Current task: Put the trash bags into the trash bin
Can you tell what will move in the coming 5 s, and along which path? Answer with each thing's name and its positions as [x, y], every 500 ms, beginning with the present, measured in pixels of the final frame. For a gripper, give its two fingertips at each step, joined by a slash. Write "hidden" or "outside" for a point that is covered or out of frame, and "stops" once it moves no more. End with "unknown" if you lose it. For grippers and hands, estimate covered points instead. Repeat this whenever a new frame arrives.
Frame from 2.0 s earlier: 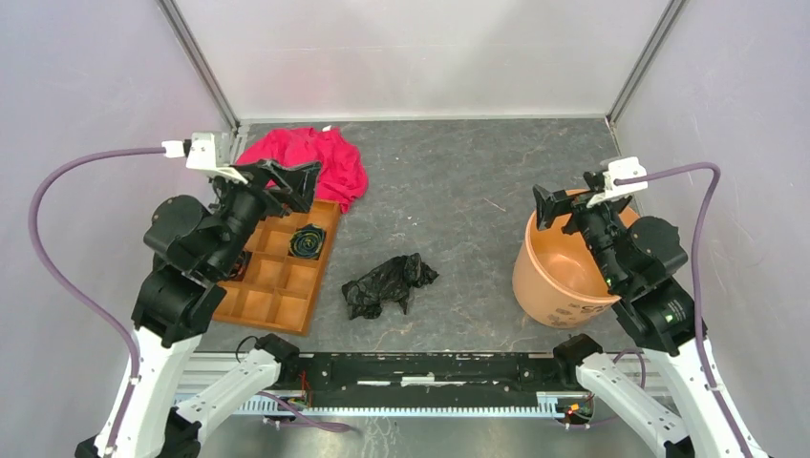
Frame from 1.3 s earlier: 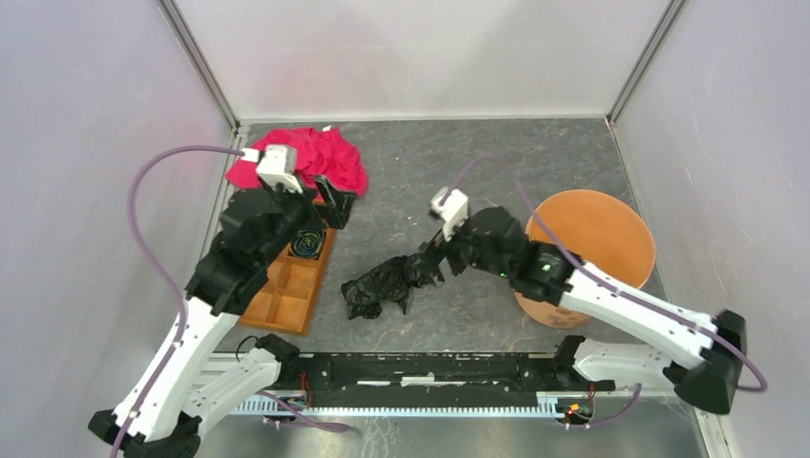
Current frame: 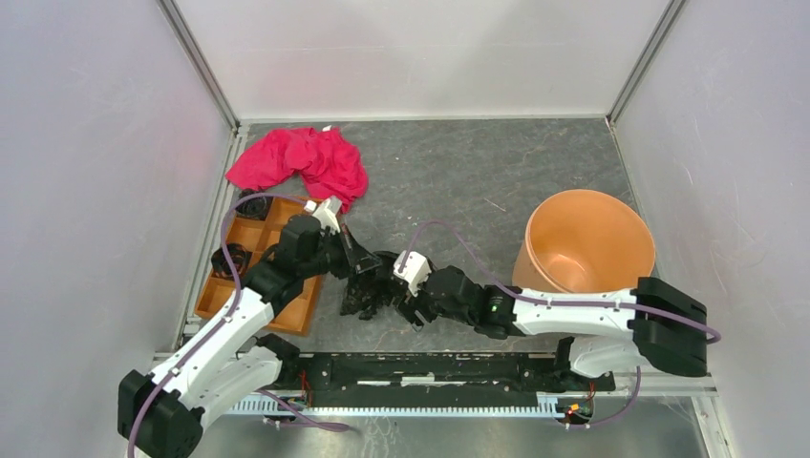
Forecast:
black trash bag: [377, 282] [370, 272] [372, 268] [403, 267] [422, 263] [415, 259] [415, 233] [420, 127] [396, 209] [400, 127] [404, 204]
robot's left gripper: [380, 261]/[380, 261] [386, 250]/[386, 250] [389, 247]/[389, 247] [368, 230]/[391, 229] [374, 287]/[389, 283] [388, 286]/[394, 282] [379, 255]/[379, 255] [367, 116]/[367, 116] [365, 254]/[365, 254] [331, 153]/[331, 153] [368, 153]/[368, 153]
robot's right gripper: [398, 309]/[414, 283] [382, 282]/[404, 255] [402, 256]/[406, 253] [428, 239]/[428, 239] [443, 228]/[443, 228] [441, 226]/[441, 226] [444, 227]/[444, 227] [479, 128]/[479, 128] [438, 253]/[438, 253] [452, 167]/[452, 167] [418, 164]/[418, 164]

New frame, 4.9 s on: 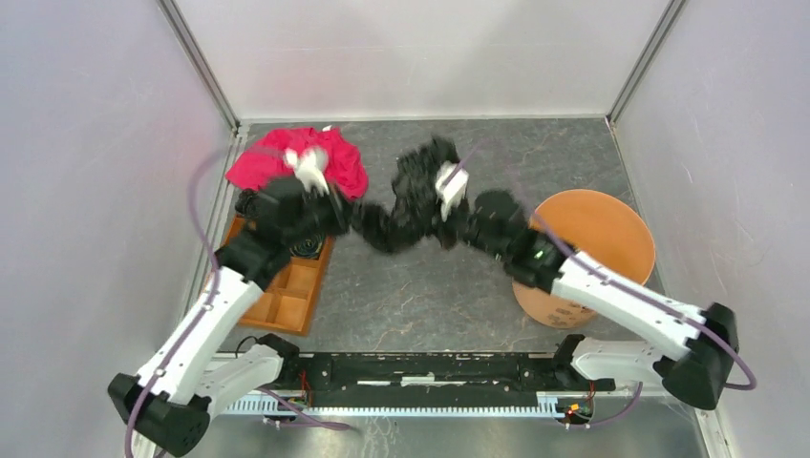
black trash bag: [408, 202] [392, 210] [350, 205] [367, 219] [381, 230] [390, 236] [391, 244] [384, 248] [383, 250] [378, 256] [383, 250]
robot's left gripper: [371, 214]/[371, 214] [365, 204]/[365, 204] [346, 168]/[346, 168] [360, 234]/[360, 234] [363, 172]/[363, 172] [371, 180]/[371, 180] [372, 185]/[372, 185] [374, 180]/[374, 180] [375, 179]/[375, 179] [372, 181]/[372, 181] [342, 187]/[363, 190]
robot's right gripper: [420, 219]/[420, 219] [422, 221]/[422, 221] [436, 181]/[436, 181] [435, 240]/[435, 240] [446, 240]/[464, 224] [437, 240]/[467, 214] [433, 226]/[467, 208] [422, 242]/[454, 237] [415, 256]/[440, 262] [396, 258]/[417, 263] [420, 237]/[420, 237]

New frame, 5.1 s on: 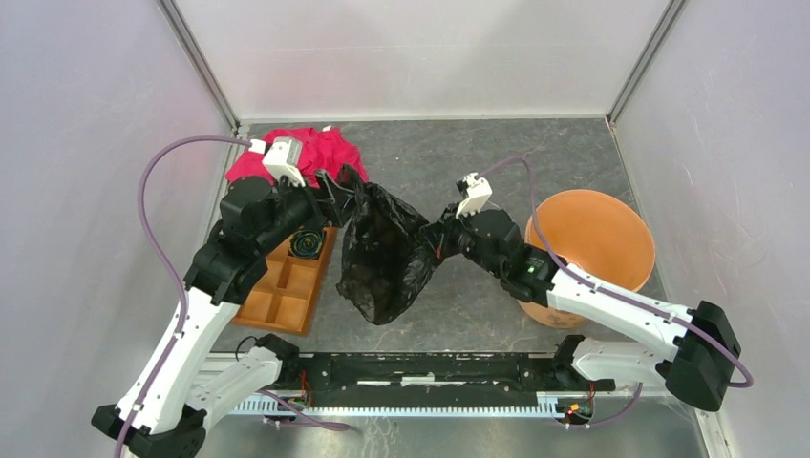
black trash bag: [383, 249] [391, 235] [403, 240] [409, 230] [411, 223] [419, 222] [426, 223] [418, 211] [376, 124] [380, 214] [386, 211]
robot's left gripper: [332, 191]/[360, 194] [297, 217]/[332, 217] [334, 256]/[364, 250] [353, 259]/[375, 253] [349, 242]/[369, 239] [332, 245]/[354, 236] [360, 263]/[376, 251] [364, 228]/[366, 227] [313, 109]/[313, 109] [343, 266]/[343, 266] [320, 193]/[320, 193]
robot's right gripper: [422, 228]/[422, 228] [439, 205]/[439, 205] [445, 202]/[445, 202] [450, 187]/[450, 187] [459, 179]/[459, 179] [465, 180]/[465, 180] [473, 182]/[473, 182] [460, 205]/[460, 205] [436, 126]/[436, 126] [439, 257]/[439, 257] [458, 206]/[458, 206]

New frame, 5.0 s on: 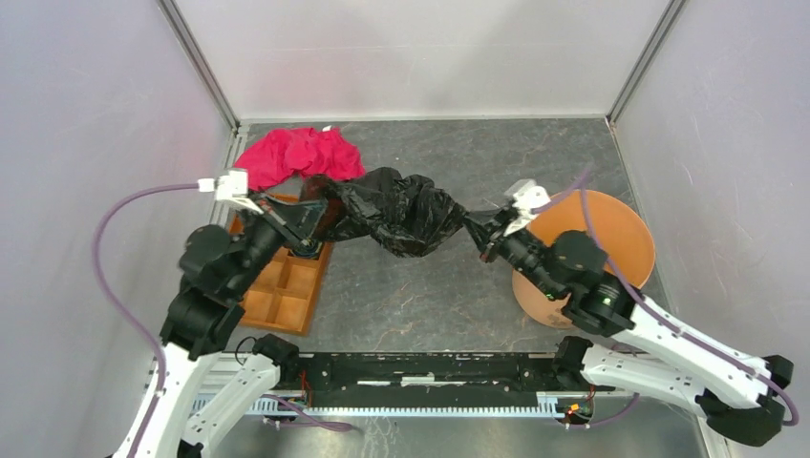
black trash bag: [386, 210] [376, 235] [372, 247] [376, 246] [383, 245] [382, 242] [350, 217] [319, 177] [315, 164] [329, 160] [335, 157]
orange trash bin: [583, 258] [583, 258] [583, 258] [583, 258] [582, 258] [576, 259] [509, 235] [469, 221] [446, 219] stops
robot's left gripper: [325, 200]/[325, 200] [330, 197]/[330, 197] [365, 191]/[365, 191] [368, 173]/[368, 173] [384, 182]/[384, 182] [362, 176]/[362, 176] [312, 137]/[312, 137] [293, 106]/[293, 106] [301, 87]/[301, 87] [294, 70]/[294, 70] [296, 88]/[296, 88]
robot's right gripper: [456, 212]/[456, 212] [445, 238]/[445, 238] [442, 228]/[461, 215] [489, 222]/[530, 203] [508, 253]/[548, 239] [509, 263]/[515, 260] [458, 254]/[458, 254] [424, 253]/[426, 251] [412, 229]/[442, 196] [336, 199]/[365, 172] [365, 148]/[365, 148]

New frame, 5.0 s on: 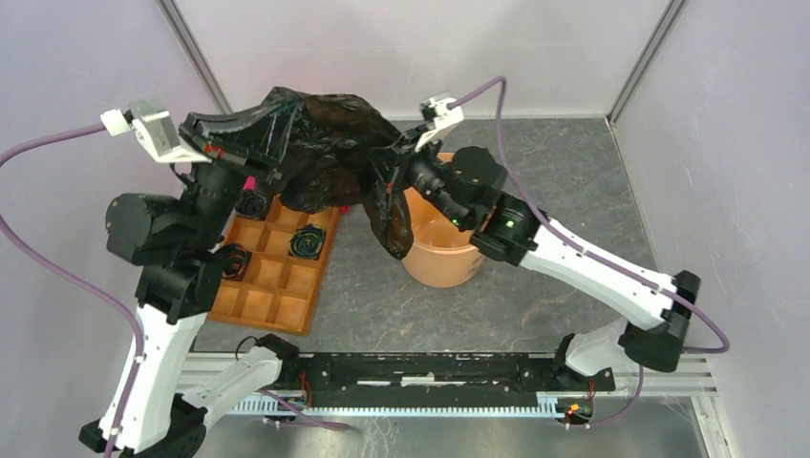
black trash bag: [335, 157] [440, 130] [437, 178] [428, 193] [453, 163] [442, 188] [443, 185] [444, 181] [440, 175] [438, 177] [433, 186]
robot's left gripper: [298, 91]/[298, 91] [385, 142]/[385, 142] [401, 148]/[401, 148] [401, 132]/[401, 132] [417, 98]/[417, 98] [391, 147]/[391, 147] [421, 122]/[421, 122] [404, 135]/[404, 135] [403, 137]/[403, 137] [392, 148]/[392, 148] [387, 163]/[387, 163]
robot's right gripper: [369, 145]/[369, 145] [443, 101]/[443, 101] [406, 147]/[406, 147] [435, 158]/[435, 158] [493, 125]/[493, 125] [451, 175]/[451, 175] [484, 159]/[489, 155] [456, 204]/[476, 166] [402, 229]/[403, 227] [430, 221]/[433, 218] [436, 203]/[455, 183]

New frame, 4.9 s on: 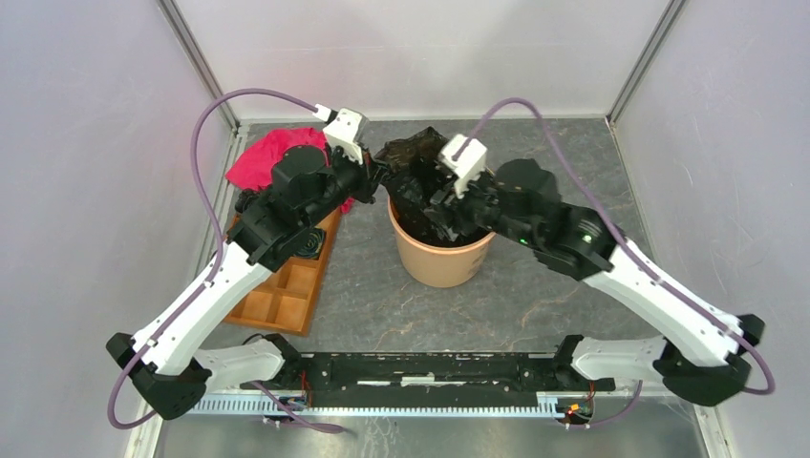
black trash bag: [433, 186] [432, 186] [432, 187] [429, 190] [423, 200] [423, 199] [426, 213] [428, 225] [439, 222] stops
robot's left gripper: [388, 164]/[388, 164] [386, 166]/[386, 166] [386, 168]/[386, 168] [374, 170]/[374, 170] [373, 181]/[373, 181] [373, 188]/[373, 188] [374, 215]/[374, 215] [372, 235]/[372, 235] [377, 231]/[377, 231] [335, 226]/[367, 226] [350, 193]/[385, 199]
robot's right gripper: [427, 208]/[445, 187] [441, 203]/[457, 191] [442, 188]/[458, 180] [450, 186]/[450, 186] [456, 242]/[456, 242] [468, 246]/[468, 246] [474, 269]/[476, 265] [482, 263]/[492, 254] [486, 267]/[514, 248] [511, 240]/[547, 224] [492, 208]/[523, 192]

